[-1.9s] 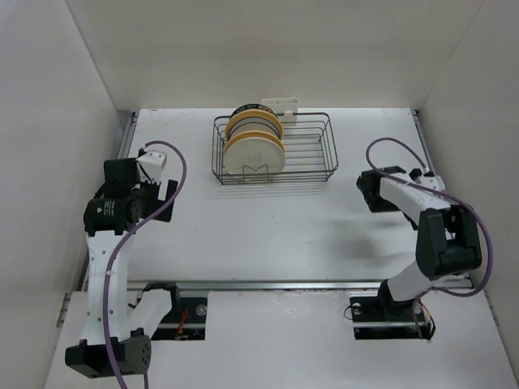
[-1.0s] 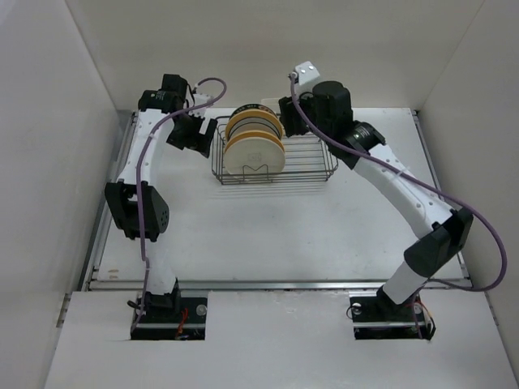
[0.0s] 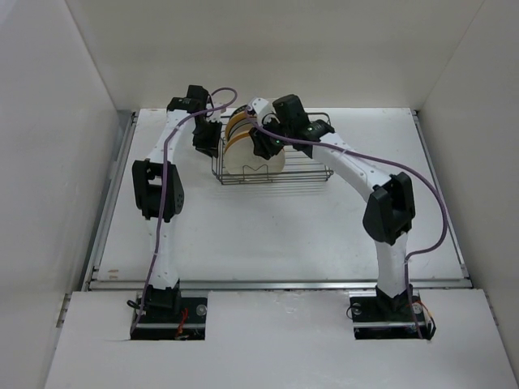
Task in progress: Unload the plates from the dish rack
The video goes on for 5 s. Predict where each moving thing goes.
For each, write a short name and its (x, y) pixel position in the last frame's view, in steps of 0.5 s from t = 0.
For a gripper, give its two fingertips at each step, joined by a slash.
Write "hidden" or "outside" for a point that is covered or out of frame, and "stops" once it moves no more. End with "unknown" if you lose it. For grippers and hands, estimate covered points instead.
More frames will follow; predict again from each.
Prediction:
cream plate: (255, 156) (255, 156) (255, 156) (255, 156) (255, 156) (255, 156) (254, 156) (253, 147) (249, 137) (250, 177) (254, 228)
robot's left gripper: (214, 156)/(216, 156) (213, 156)/(216, 156) (214, 156)/(215, 156) (213, 156)/(214, 156) (213, 156)/(214, 156) (213, 156)/(214, 156) (213, 156)/(214, 156) (212, 149)/(212, 149) (211, 156)/(211, 156) (210, 159)/(214, 160) (206, 131)/(219, 137)
robot's right gripper: (255, 151)/(262, 143) (250, 153)/(263, 138) (270, 137)/(279, 129) (269, 142)/(276, 136) (271, 150)/(284, 144) (269, 144)/(279, 137) (266, 151)/(275, 146) (272, 139)/(273, 138) (276, 125)/(278, 124) (270, 156)/(271, 155) (279, 223)/(280, 223)

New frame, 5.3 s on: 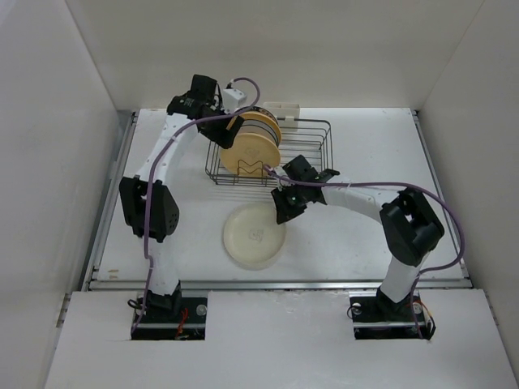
yellow plate: (250, 155) (250, 150) (251, 145) (252, 139) (255, 126) (256, 165) (252, 229) (255, 233) stops
robot's left gripper: (216, 134)/(231, 144) (229, 142)/(230, 142) (226, 136)/(226, 136) (225, 130)/(225, 131) (225, 119)/(225, 119) (231, 163)/(231, 163) (230, 210)/(232, 212) (224, 180)/(237, 191) (202, 155)/(220, 160) (212, 165)/(213, 165) (213, 165)/(214, 165)
robot's right gripper: (278, 222)/(281, 220) (274, 212)/(290, 203) (283, 170)/(310, 167) (326, 152)/(350, 159) (324, 159)/(337, 163) (325, 151)/(340, 155) (323, 149)/(339, 153) (301, 152)/(320, 150) (269, 146)/(279, 142) (269, 142)/(277, 139) (269, 142)/(269, 142)

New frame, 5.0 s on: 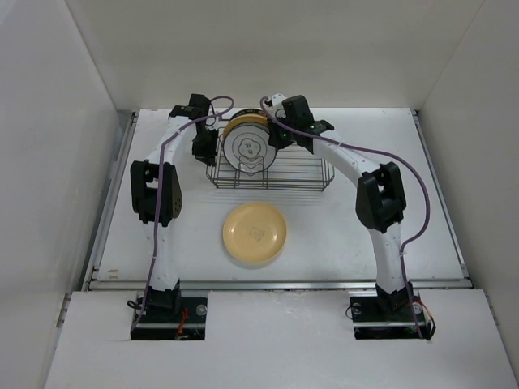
white plate with thin dark rim: (249, 148) (250, 139) (277, 134) (314, 204) (328, 220) stops
robot's left gripper: (213, 165)/(214, 165) (215, 165)/(216, 166) (215, 166)/(215, 166) (218, 164)/(218, 164) (216, 164)/(216, 164) (207, 156)/(217, 156) (232, 128)/(240, 134) (201, 131)/(215, 135) (198, 154)/(211, 156) (210, 160)/(210, 160) (210, 160)/(210, 160)
robot's right gripper: (270, 141)/(270, 141) (272, 137)/(272, 137) (293, 127)/(293, 127) (337, 217)/(337, 218) (344, 229)/(351, 236) (346, 221)/(359, 233) (332, 170)/(349, 177) (261, 133)/(274, 127) (260, 134)/(273, 127) (259, 131)/(273, 123) (260, 128)/(269, 123)

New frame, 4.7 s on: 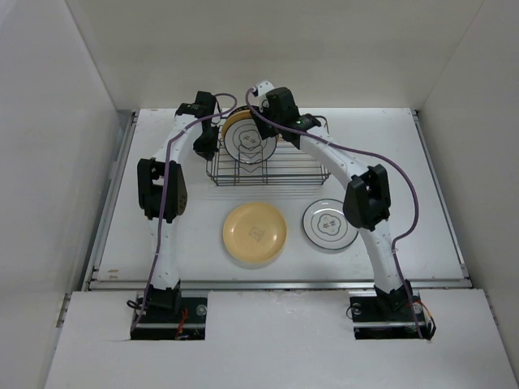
white plate with thin dark rim: (250, 141) (245, 138) (247, 128) (270, 114) (311, 172) (329, 220) (331, 225) stops
robot's right gripper: (260, 128)/(270, 122) (265, 125)/(266, 125) (267, 125)/(267, 125) (275, 107)/(276, 107) (347, 183)/(348, 183) (351, 230)/(352, 231) (345, 213)/(365, 228) (273, 126)/(294, 120) (264, 119)/(265, 118) (271, 114)/(272, 114) (273, 116)/(274, 116)

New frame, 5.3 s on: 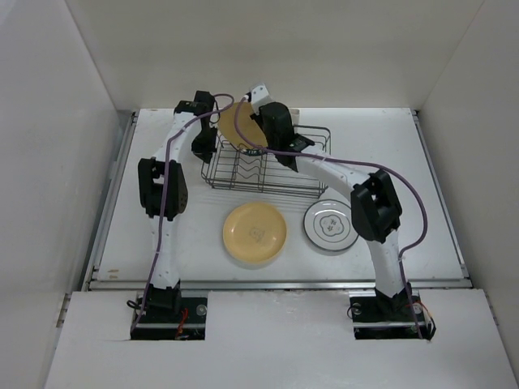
white plate with thin dark rim: (332, 225) (332, 225) (332, 225) (332, 225) (332, 225) (332, 225) (332, 225) (332, 225) (335, 235) (338, 245) (338, 245)
yellow plate: (243, 126) (247, 104) (266, 129) (253, 206) (255, 234) (254, 241) stops
plate with green lettered rim: (250, 134) (247, 132) (247, 126) (248, 126) (248, 133) (247, 150) (245, 148) (246, 144) (242, 141) (246, 118) (291, 129)
wire dish rack: (267, 160) (265, 154) (267, 150) (269, 148) (273, 153) (272, 170) (272, 169) (269, 166) (264, 171) (260, 177) (263, 173)
robot's left gripper: (208, 162)/(208, 162) (207, 161)/(207, 161) (209, 161)/(209, 161) (198, 160)/(210, 160) (186, 150)/(207, 151) (192, 159)/(211, 160) (205, 167)/(208, 168) (207, 159)/(208, 159) (209, 154)/(211, 154) stops
robot's right gripper: (269, 110)/(270, 109) (279, 98)/(280, 98) (300, 101)/(301, 100) (278, 212)/(279, 212) (277, 217)/(288, 211) (268, 181)/(285, 172) (306, 141)/(326, 141) (279, 141)/(294, 134) (258, 132)/(260, 130) (258, 126)/(258, 126) (317, 93)/(318, 93)

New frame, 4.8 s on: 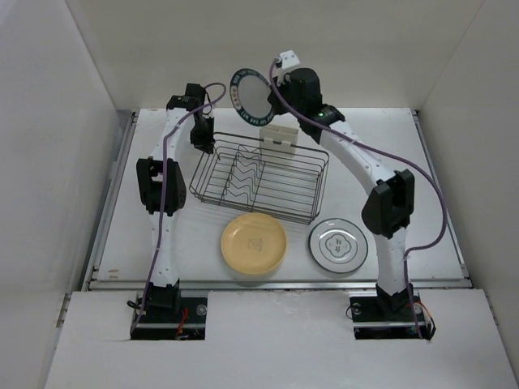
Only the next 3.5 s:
plate with green lettered rim: (253, 97) (330, 161) (344, 209) (355, 227) (350, 242) (343, 244) (339, 245) (338, 245)
wire dish rack: (260, 177) (266, 169) stops
robot's left gripper: (210, 152)/(211, 152) (213, 153)/(214, 153) (215, 152)/(216, 152) (214, 152)/(215, 152) (215, 152)/(216, 152) (209, 155)/(225, 153) (186, 142)/(209, 143) (127, 162)/(154, 157)
robot's right gripper: (270, 96)/(271, 96) (360, 158)/(361, 159) (357, 219)/(357, 219) (369, 236)/(369, 237) (363, 250)/(367, 255) (353, 245)/(366, 260) (347, 241)/(368, 261) (362, 190)/(384, 210)

